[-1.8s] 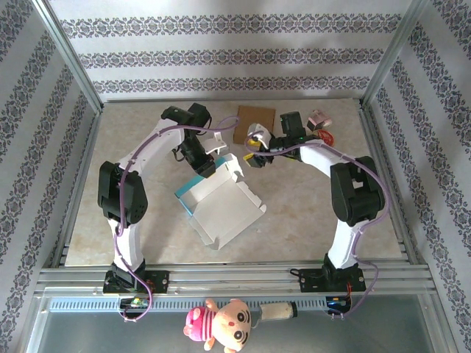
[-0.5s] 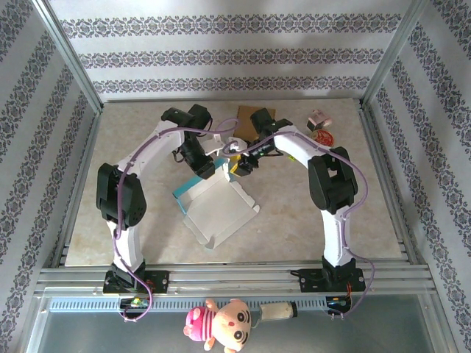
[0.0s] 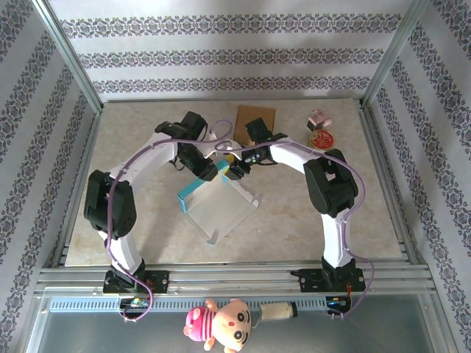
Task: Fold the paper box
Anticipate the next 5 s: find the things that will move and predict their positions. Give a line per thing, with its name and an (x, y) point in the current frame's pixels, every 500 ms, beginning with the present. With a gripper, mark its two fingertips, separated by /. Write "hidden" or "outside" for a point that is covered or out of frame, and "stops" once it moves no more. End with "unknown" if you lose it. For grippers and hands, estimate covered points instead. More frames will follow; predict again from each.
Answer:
robot's left gripper: (209, 173)/(213, 177) (209, 165)/(215, 169) (210, 165)/(216, 169) (203, 165)/(215, 174) (197, 178)/(206, 184) (199, 181)/(205, 184) (200, 181)/(206, 184) (201, 181)/(206, 183) (199, 178)/(205, 180) (199, 175)/(205, 177) (202, 176)/(208, 177)
robot's right gripper: (223, 175)/(225, 165) (211, 177)/(217, 167) (227, 171)/(232, 157) (241, 162)/(244, 149) (232, 172)/(231, 161) (227, 175)/(225, 165) (219, 180)/(218, 170) (216, 174)/(216, 170) (215, 169)/(215, 169) (213, 169)/(213, 169) (216, 171)/(217, 171)

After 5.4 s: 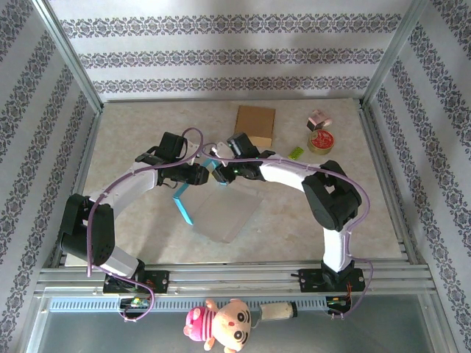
blue and white paper box: (217, 201) (222, 202) (227, 200) (246, 188) (256, 197) (251, 191) (246, 193) (245, 192) (244, 192) (239, 193) (236, 194)
robot's left gripper: (202, 176)/(208, 177) (202, 176)/(208, 177) (201, 174)/(209, 176) (162, 156)/(181, 158) (162, 178)/(178, 175) (158, 174)/(175, 171) (153, 172)/(172, 169) (182, 161)/(199, 169) (204, 153)/(217, 174) (204, 153)/(217, 171) (204, 160)/(215, 174)
robot's right gripper: (214, 174)/(218, 170) (220, 174)/(225, 168) (221, 176)/(221, 176) (243, 143)/(243, 143) (237, 190)/(236, 189) (224, 194)/(217, 191) (218, 193)/(207, 188) (255, 153)/(274, 132) (269, 184)/(288, 175) (266, 183)/(276, 178) (269, 180)/(273, 177)

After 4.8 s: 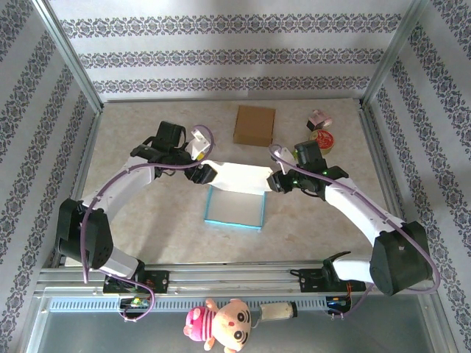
blue and white paper box: (237, 194) (235, 194) (235, 189) (231, 175) (228, 172) (227, 175) (226, 177) (224, 179) (222, 181) stops
robot's left gripper: (204, 159)/(216, 173) (204, 167)/(211, 176) (202, 171)/(204, 172) (200, 156)/(201, 156) (198, 163)/(199, 163) (198, 164)/(199, 164) (197, 168)/(199, 167) (198, 180)/(202, 180) (202, 187)/(208, 186) (207, 191)/(214, 191) (180, 150)/(186, 148)
robot's right gripper: (268, 181)/(273, 178) (269, 178)/(271, 177) (266, 177)/(266, 177) (258, 156)/(258, 156) (252, 156)/(252, 156) (250, 158)/(250, 158) (248, 162)/(248, 162) (247, 177)/(249, 177) (242, 188)/(251, 186) (242, 187)/(257, 183) (250, 147)/(265, 148)

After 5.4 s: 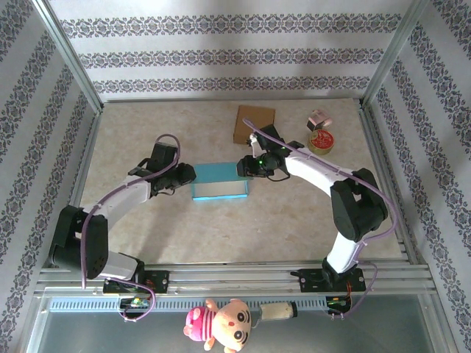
blue and white paper box: (219, 181) (219, 181) (219, 182) (221, 182) (221, 182) (220, 182) (222, 182) (225, 182) (231, 182) stops
robot's left gripper: (187, 177)/(193, 175) (190, 185)/(195, 183) (187, 179)/(192, 177) (194, 184)/(195, 183) (197, 182)/(198, 182) (186, 180)/(193, 177) (194, 183)/(199, 182) (188, 177)/(198, 173) (194, 176)/(205, 169) (203, 178)/(211, 169) (212, 184)/(217, 177)
robot's right gripper: (240, 173)/(249, 173) (242, 185)/(253, 184) (239, 177)/(251, 176) (240, 180)/(248, 180) (241, 180)/(249, 179) (238, 178)/(248, 178) (242, 181)/(249, 181) (246, 179)/(249, 180) (257, 179)/(259, 179) stops

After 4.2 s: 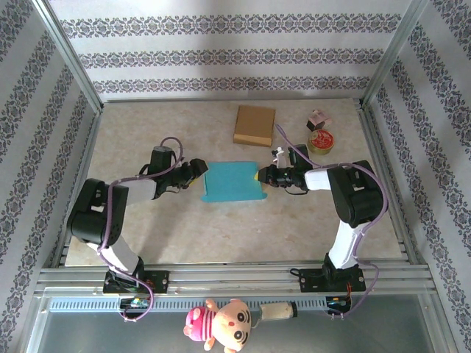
blue and white paper box: (233, 182) (233, 182) (231, 179) (224, 171) (217, 163) (219, 160) (216, 164) (222, 178) (227, 191) stops
robot's left gripper: (198, 177)/(208, 168) (206, 178)/(212, 170) (213, 179)/(216, 175) (202, 164)/(206, 160) (200, 164)/(203, 160) (201, 162)/(204, 158) (187, 156)/(199, 147) (154, 155)/(178, 160) (143, 166)/(172, 172) (155, 168)/(181, 175) (172, 179)/(189, 185)
robot's right gripper: (256, 178)/(258, 179) (256, 178)/(258, 179) (256, 177)/(261, 179) (242, 178)/(257, 163) (220, 192)/(225, 172) (218, 170)/(221, 161) (224, 172)/(226, 167) (221, 180)/(220, 173) (226, 195)/(224, 186) (223, 189)/(222, 173) (255, 172)/(264, 167)

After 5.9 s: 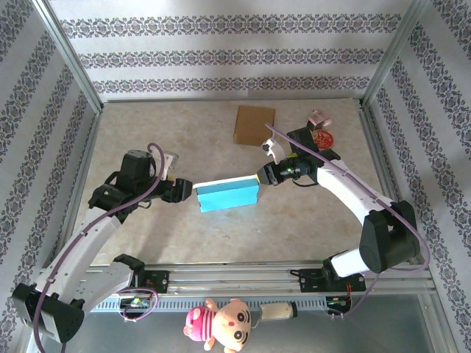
blue and white paper box: (227, 193) (226, 193) (224, 193) (223, 193) (223, 193) (222, 193) (222, 194) (221, 195) (219, 193) (217, 183) (221, 182)
robot's left gripper: (174, 179)/(191, 186) (181, 183)/(197, 187) (186, 179)/(196, 184) (193, 162)/(203, 169) (191, 165)/(200, 171) (192, 169)/(197, 172) (191, 169)/(196, 172) (190, 172)/(195, 174) (191, 173)/(192, 173) (186, 163)/(186, 163) (190, 170)/(190, 170)
robot's right gripper: (257, 177)/(260, 176) (257, 177)/(259, 176) (256, 178)/(256, 178) (255, 179)/(255, 179) (255, 179)/(255, 179) (255, 179)/(255, 179) (254, 180)/(254, 180) (254, 181)/(254, 180) (251, 180)/(252, 180) (247, 168)/(247, 168) (249, 163)/(249, 163)

